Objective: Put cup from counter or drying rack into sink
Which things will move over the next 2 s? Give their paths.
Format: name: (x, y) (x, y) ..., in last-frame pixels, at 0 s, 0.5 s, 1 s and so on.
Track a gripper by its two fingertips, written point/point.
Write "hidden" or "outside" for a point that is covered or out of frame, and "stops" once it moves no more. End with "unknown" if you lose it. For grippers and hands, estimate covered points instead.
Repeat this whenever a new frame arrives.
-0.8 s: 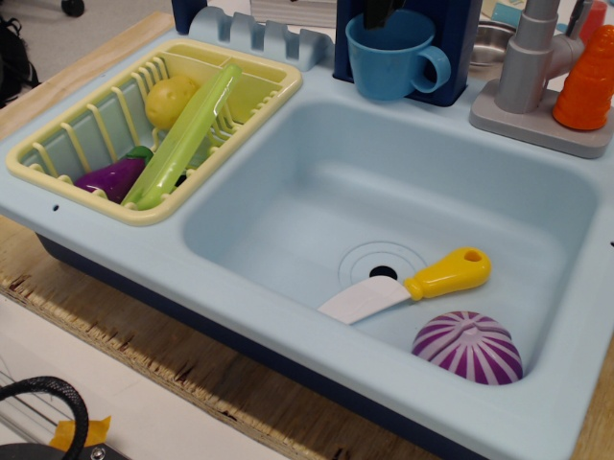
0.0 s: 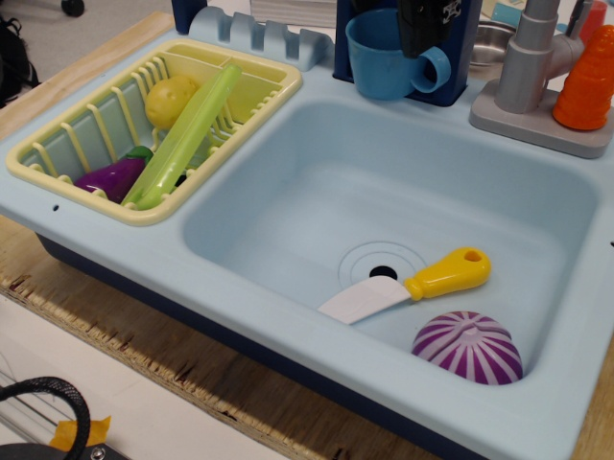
blue plastic cup: (393, 56) (393, 56) (382, 61) (346, 77) (308, 135)
black robot gripper: (411, 57)/(358, 10) (407, 77)/(363, 34) (389, 99)/(362, 69) (363, 116)/(343, 95) (339, 149)/(316, 133)

